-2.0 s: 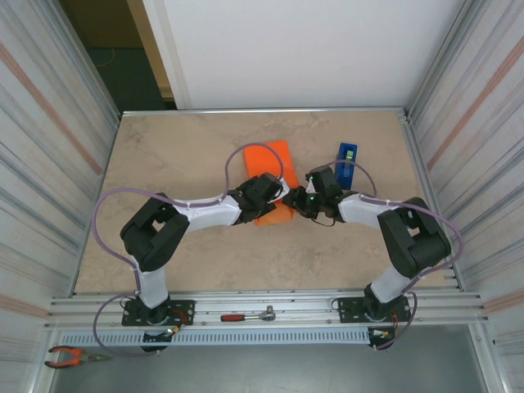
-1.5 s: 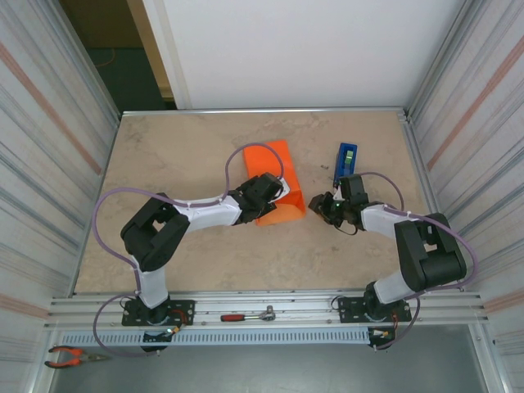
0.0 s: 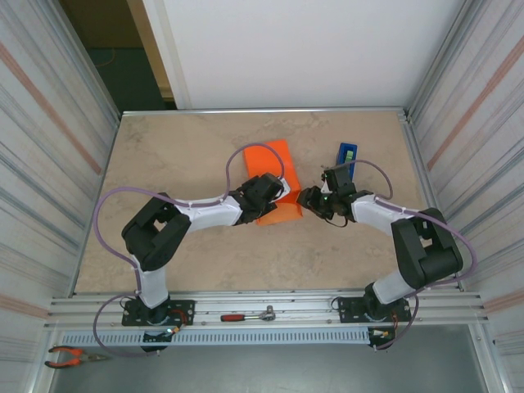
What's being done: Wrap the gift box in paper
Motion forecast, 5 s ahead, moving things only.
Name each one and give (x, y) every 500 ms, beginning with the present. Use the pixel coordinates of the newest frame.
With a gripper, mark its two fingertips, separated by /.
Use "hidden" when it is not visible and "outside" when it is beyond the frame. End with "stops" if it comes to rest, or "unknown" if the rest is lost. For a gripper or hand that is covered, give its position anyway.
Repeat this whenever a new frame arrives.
robot's right gripper: (299, 201)/(307, 206) (299, 211)/(303, 213) (297, 208)/(297, 208) (288, 197)/(288, 198) (282, 199)/(282, 199) (275, 200)/(282, 203) (294, 195)/(302, 200) (309, 198)/(309, 199) (290, 199)/(291, 199) (288, 203)/(288, 204) (285, 211)/(285, 211)

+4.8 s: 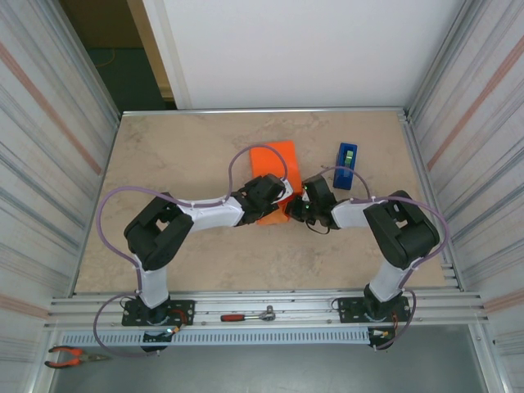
robot's left gripper: (261, 185)/(270, 201) (260, 187)/(270, 204) (253, 166)/(271, 181) (259, 171)/(274, 185) (259, 172)/(274, 185) (259, 172)/(274, 185) (263, 175)/(278, 188) (233, 170)/(254, 176) (230, 182)/(251, 187) (227, 185)/(248, 189) (224, 190)/(245, 194)
robot's right gripper: (286, 210)/(286, 210) (285, 213)/(285, 213) (317, 206)/(317, 206) (297, 206)/(298, 206) (290, 200)/(291, 200) (282, 203)/(283, 203) (296, 195)/(296, 195) (302, 203)/(302, 204) (290, 216)/(291, 216) (287, 221)/(287, 221) (287, 213)/(287, 213)

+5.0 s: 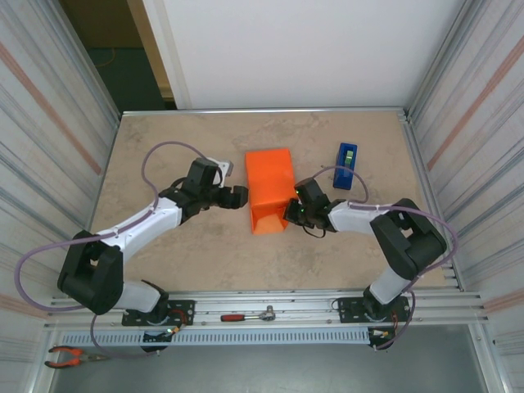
robot's left gripper: (224, 190)/(245, 194) (219, 200)/(240, 201) (216, 216)/(227, 213) (220, 219)/(232, 215) (221, 223)/(233, 220) (221, 223)/(233, 220) (221, 223)/(233, 220) (221, 223)/(233, 219) (221, 223)/(233, 220) (218, 221)/(226, 219) (221, 219)/(232, 216)
robot's right gripper: (286, 213)/(287, 213) (279, 216)/(279, 216) (281, 218)/(281, 218) (278, 220)/(279, 220) (278, 217)/(278, 218) (275, 225)/(276, 226) (297, 215)/(297, 215) (286, 216)/(286, 217) (276, 216)/(277, 216) stops

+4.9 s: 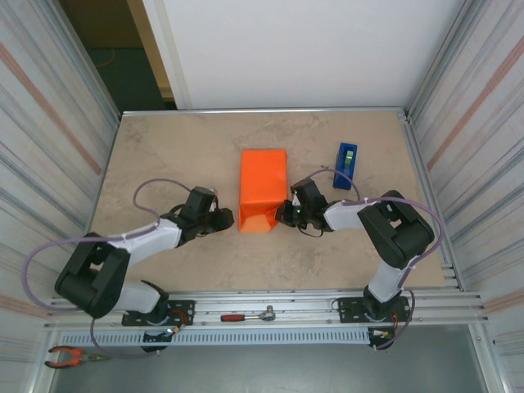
robot's left gripper: (221, 220)/(231, 218) (233, 215)/(246, 214) (234, 225)/(246, 225) (239, 224)/(246, 224) (237, 225)/(245, 225) (242, 225)/(242, 225) (249, 219)/(252, 219) (245, 213)/(257, 212) (218, 213)/(219, 213) (231, 221)/(232, 221) (247, 215)/(248, 215)

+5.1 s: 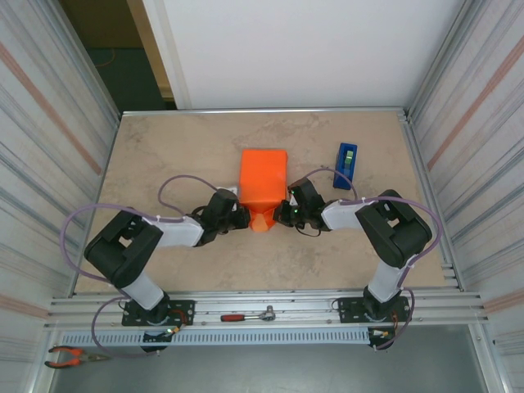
robot's left gripper: (248, 214)/(249, 214) (253, 213)/(254, 213) (248, 212)/(253, 211) (238, 207)/(238, 207) (250, 211)/(251, 211) (256, 210)/(256, 210) (246, 212)/(247, 212) (247, 214)/(248, 214) (248, 214)/(249, 214) (250, 216)/(250, 216) (234, 184)/(240, 183)

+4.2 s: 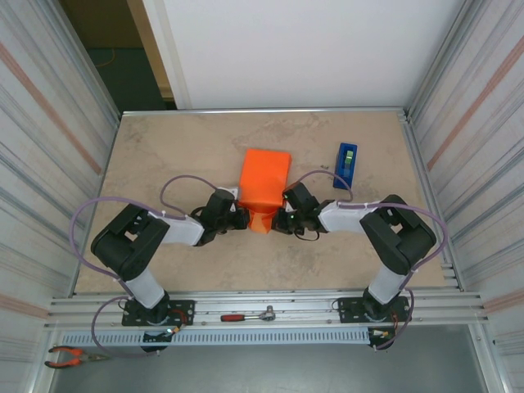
gift box wrapped in orange paper: (264, 188) (265, 186) (267, 185) (269, 184) (269, 184) (269, 184) (273, 183) (273, 183) (273, 183) (268, 185) (262, 188)
robot's left gripper: (248, 214)/(249, 214) (247, 205)/(248, 205) (236, 182)/(245, 180) (247, 197)/(256, 197) (237, 209)/(238, 209) (246, 217)/(246, 217) (256, 208)/(256, 208) (243, 211)/(243, 211) (229, 193)/(240, 190) (245, 187)/(258, 184) (237, 198)/(248, 195)
robot's right gripper: (272, 226)/(273, 226) (278, 223)/(278, 223) (277, 215)/(278, 215) (284, 207)/(284, 207) (296, 212)/(296, 212) (294, 208)/(294, 208) (289, 211)/(290, 211) (290, 212)/(290, 213) (313, 185)/(313, 185) (299, 175)/(299, 175) (284, 181)/(284, 181)

